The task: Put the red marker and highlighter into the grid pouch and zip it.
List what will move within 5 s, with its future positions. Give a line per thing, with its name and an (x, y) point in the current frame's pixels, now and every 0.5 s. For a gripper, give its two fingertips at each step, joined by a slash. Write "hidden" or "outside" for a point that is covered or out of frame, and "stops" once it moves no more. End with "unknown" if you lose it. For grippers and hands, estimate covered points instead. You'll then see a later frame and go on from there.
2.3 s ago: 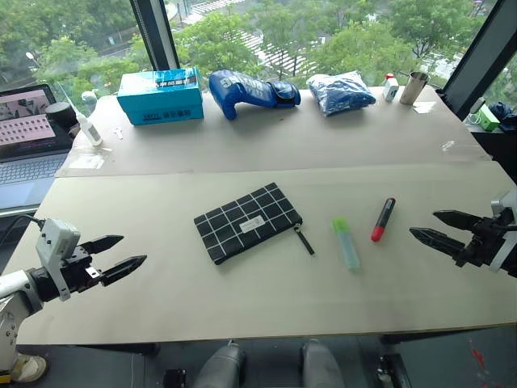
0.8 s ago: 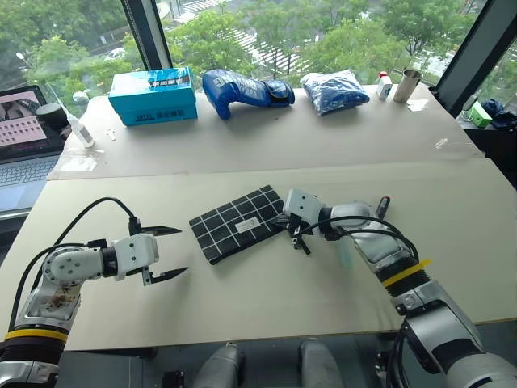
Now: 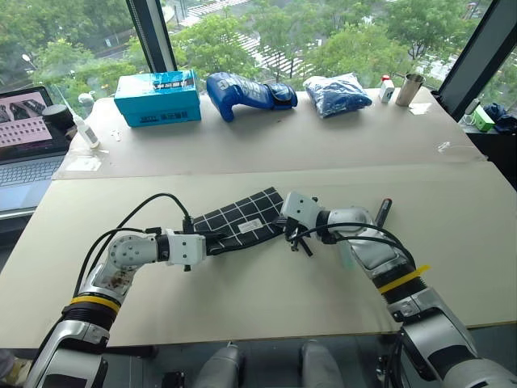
black grid pouch: (246, 223) (246, 222) (251, 217) (254, 213) (253, 211) (253, 211) (255, 210) (254, 209) (254, 208) (254, 208) (257, 211)
left gripper: (227, 235)/(225, 247) (226, 240)/(225, 245) (228, 233)/(229, 238) (228, 228)/(232, 234) (228, 228)/(231, 233) (229, 227)/(232, 232) (230, 226)/(234, 231) stops
right gripper: (273, 220)/(271, 224) (273, 203)/(267, 210) (308, 188)/(293, 202) (328, 184)/(307, 201) (318, 201)/(298, 214) (295, 219)/(282, 226) (287, 221)/(281, 225) (299, 216)/(287, 223) (296, 209)/(281, 217) (289, 206)/(279, 211) (278, 216)/(273, 220)

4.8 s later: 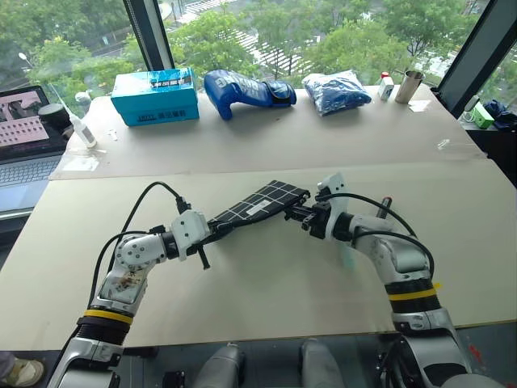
black grid pouch: (255, 209) (260, 215) (260, 211) (261, 210) (262, 209) (262, 208) (262, 208) (262, 208) (261, 209) (261, 210) (267, 210)
red and black marker: (383, 220) (383, 220) (383, 220) (383, 220) (383, 220) (383, 220) (383, 220) (383, 220) (374, 203) (348, 188) (325, 219)
right gripper: (289, 206)/(284, 210) (262, 231)/(258, 234) (256, 228)/(250, 235) (254, 229)/(246, 241) (296, 221)/(291, 239) (351, 204)/(336, 215) (406, 188)/(381, 191) (399, 210)/(374, 213) (376, 201)/(360, 204) (349, 188)/(342, 193) (329, 214)/(327, 224)

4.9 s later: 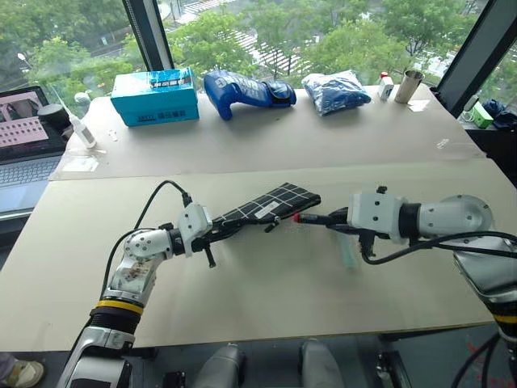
black grid pouch: (265, 209) (273, 216) (272, 214) (272, 212) (273, 210) (274, 209) (276, 212) stops
red and black marker: (323, 220) (334, 213) (341, 213) (347, 211) hidden hidden hidden hidden hidden hidden hidden
green highlighter: (347, 244) (347, 244) (347, 244) (347, 244) (347, 244) (347, 244) (347, 244) (347, 244) (350, 242) (348, 228) (346, 214)
left gripper: (240, 224)/(242, 230) (246, 230)/(248, 235) (246, 227)/(247, 233) (246, 226)/(248, 231) (248, 226)/(249, 231) (249, 225)/(251, 230) (250, 224)/(251, 229) stops
right gripper: (327, 215)/(326, 226) (336, 208)/(334, 217) (344, 207)/(342, 217) (336, 205)/(334, 215) (303, 203)/(301, 213) (305, 191)/(301, 213) (377, 188)/(361, 212) (365, 225)/(342, 236) (356, 237)/(338, 249) (353, 222)/(341, 235) (350, 207)/(344, 221)

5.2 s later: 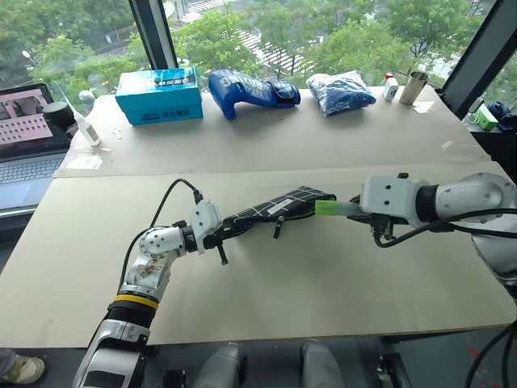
black grid pouch: (279, 209) (278, 210) (275, 211) (275, 210) (278, 208) (279, 206) (279, 207) (286, 214) (287, 213) (292, 218) (293, 228)
green highlighter: (346, 209) (315, 211) hidden hidden hidden hidden hidden hidden hidden hidden hidden
left gripper: (252, 221)/(254, 226) (252, 222)/(254, 227) (252, 222)/(253, 227) (251, 221)/(252, 226) (251, 218)/(253, 223) (252, 215)/(253, 221) (251, 216)/(253, 221) (256, 219)/(257, 224) (256, 218)/(258, 224) (260, 223)/(261, 229) (241, 230)/(239, 248)
right gripper: (349, 201)/(346, 216) (314, 205)/(313, 219) (282, 205)/(282, 222) (322, 207)/(316, 233) (337, 217)/(323, 245) (274, 225)/(260, 243) (261, 223)/(253, 231) (321, 229)/(317, 234) (363, 216)/(356, 229) (405, 215)/(396, 229) (413, 222)/(402, 235)

